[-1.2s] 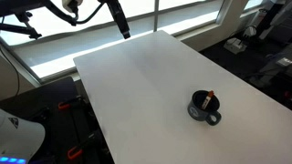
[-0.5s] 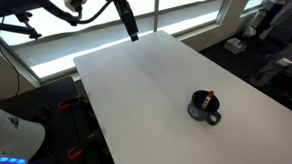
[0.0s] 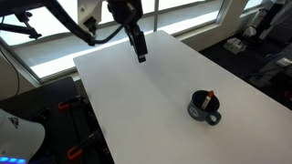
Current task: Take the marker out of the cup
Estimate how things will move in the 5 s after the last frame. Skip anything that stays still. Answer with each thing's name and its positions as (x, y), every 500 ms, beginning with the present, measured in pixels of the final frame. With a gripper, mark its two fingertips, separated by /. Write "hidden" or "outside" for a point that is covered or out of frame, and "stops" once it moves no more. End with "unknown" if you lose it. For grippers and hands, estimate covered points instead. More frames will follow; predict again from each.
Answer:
gripper: (142, 60)/(134, 45) (166, 66)/(153, 50) (191, 70)/(174, 55) (193, 76)/(176, 61) (209, 98)/(190, 84) (219, 103)/(199, 89) (222, 103)/(201, 90) (224, 106)/(205, 94) (227, 111)/(204, 98) (226, 107)/(204, 95) (227, 103)/(210, 94)

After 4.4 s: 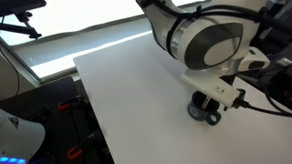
red-capped white marker: (207, 102) (208, 102) (209, 102) (208, 101) (206, 99) (204, 93) (201, 84) (195, 78) (192, 76) (195, 78) (199, 77)
gripper: (226, 108)/(203, 96) (227, 103)/(209, 94) (228, 102)/(212, 94) (220, 96)/(215, 94) (214, 94)/(211, 92) (214, 86)/(211, 84) (210, 71)/(207, 70) (202, 66)/(198, 65) (196, 70)/(193, 69) (200, 70)/(197, 69) (203, 69)/(200, 69)

